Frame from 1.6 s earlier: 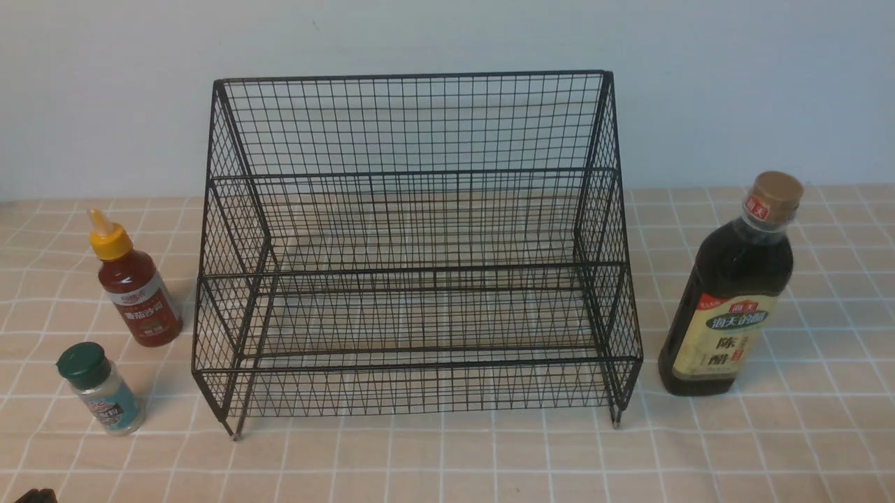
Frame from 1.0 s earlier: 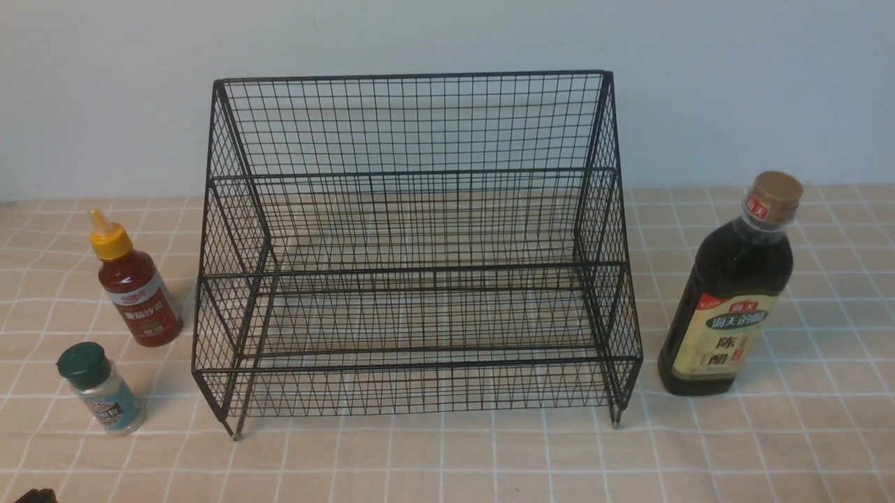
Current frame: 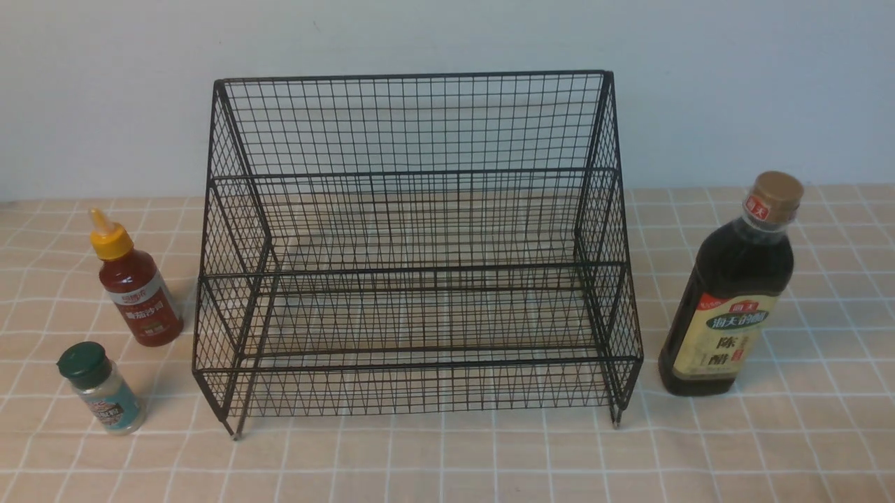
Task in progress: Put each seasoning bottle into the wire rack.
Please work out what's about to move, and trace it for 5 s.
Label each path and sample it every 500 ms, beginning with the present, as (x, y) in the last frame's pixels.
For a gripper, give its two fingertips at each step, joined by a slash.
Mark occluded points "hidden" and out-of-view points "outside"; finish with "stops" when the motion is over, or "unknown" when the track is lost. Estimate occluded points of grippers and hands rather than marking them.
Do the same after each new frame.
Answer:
small shaker with green cap: (101, 390) (101, 390) (101, 390) (101, 390) (99, 393) (84, 303) (189, 271) (279, 326) (293, 352) stops
robot's left gripper: outside outside (8, 328)/(15, 327) (26, 341)/(100, 340) (54, 358)/(108, 355) (17, 281)/(64, 277) (171, 207)/(221, 208) (271, 291)/(312, 297) (282, 323)/(325, 330) (266, 259)/(298, 266) outside

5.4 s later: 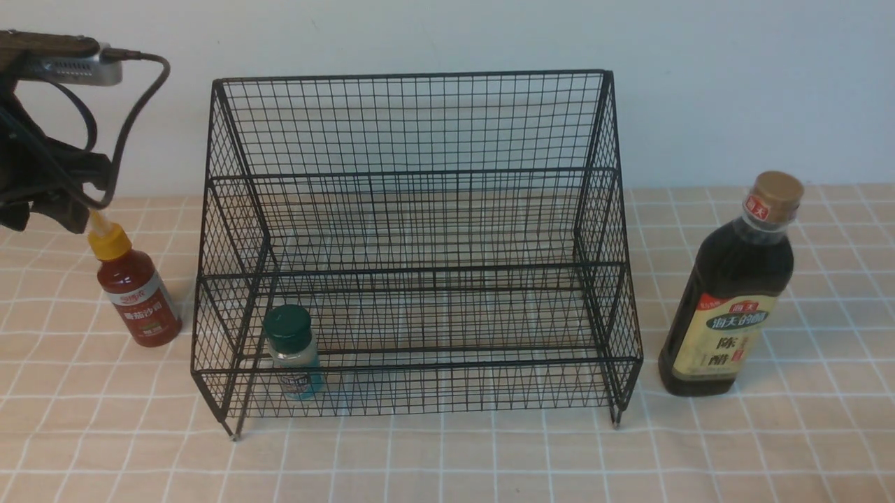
red sauce bottle with yellow cap: (136, 285) (136, 285) (127, 288) (188, 247) (248, 206) (283, 220) (301, 270) (306, 269) stops
robot's left gripper: (22, 199)/(75, 203) (61, 215)/(131, 220) (91, 238)/(125, 240) outside/(28, 93) (194, 88)/(237, 93) (271, 170)/(307, 174) (285, 217)/(320, 222) (276, 114)/(318, 118) outside outside outside

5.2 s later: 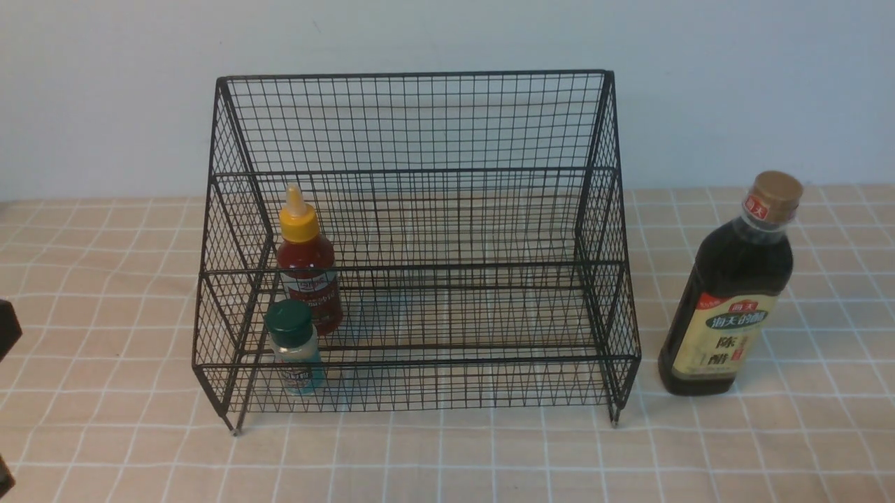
tall dark vinegar bottle: (730, 291) (730, 291) (730, 291) (730, 291) (730, 291) (730, 291) (730, 291) (730, 291) (732, 289) (743, 284) (754, 278)
robot's left gripper: outside (13, 479)/(13, 479) outside stops
robot's right gripper: outside outside outside outside outside outside outside (794, 155)/(810, 153) (729, 196)/(803, 185) (718, 210)/(758, 206) (741, 202)/(783, 197)

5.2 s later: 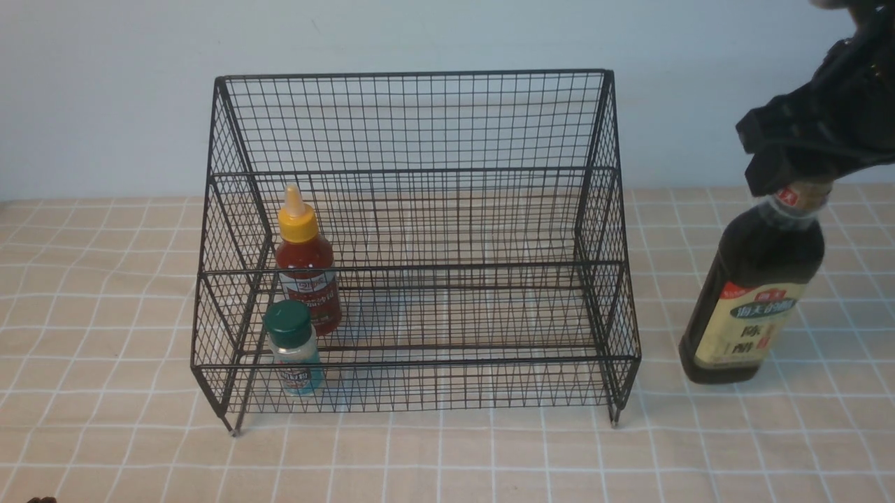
tall dark vinegar bottle: (758, 275) (761, 232) (761, 98) (671, 121) (616, 128) (613, 110) (589, 150) (565, 191) (544, 223) (536, 223) (528, 222)
robot's right gripper: (754, 189)/(797, 184) (762, 114)/(808, 110) outside outside outside outside (593, 25)/(631, 26) (553, 93)/(589, 88) (527, 118)/(562, 114) (519, 109)/(574, 101) outside

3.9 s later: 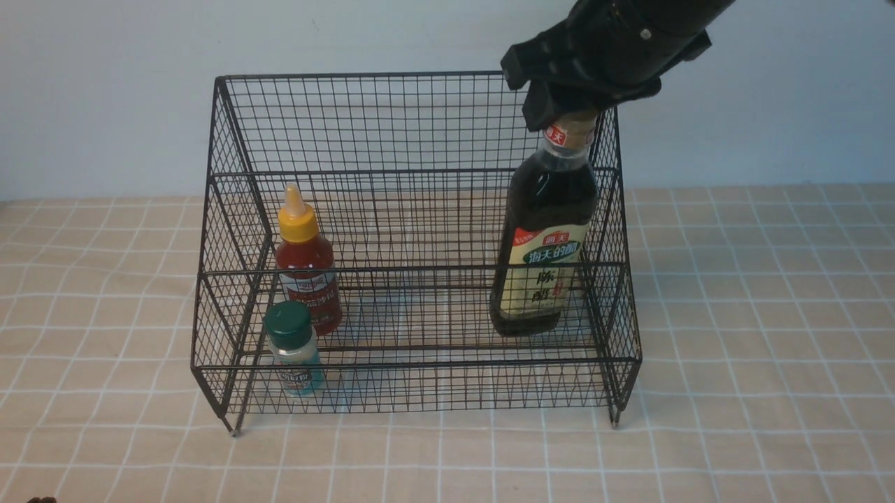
tall dark vinegar bottle: (545, 224) (537, 223) (529, 223) stops
robot's right gripper: (530, 120)/(565, 116) (516, 112)/(568, 105) outside outside outside outside outside outside outside stops

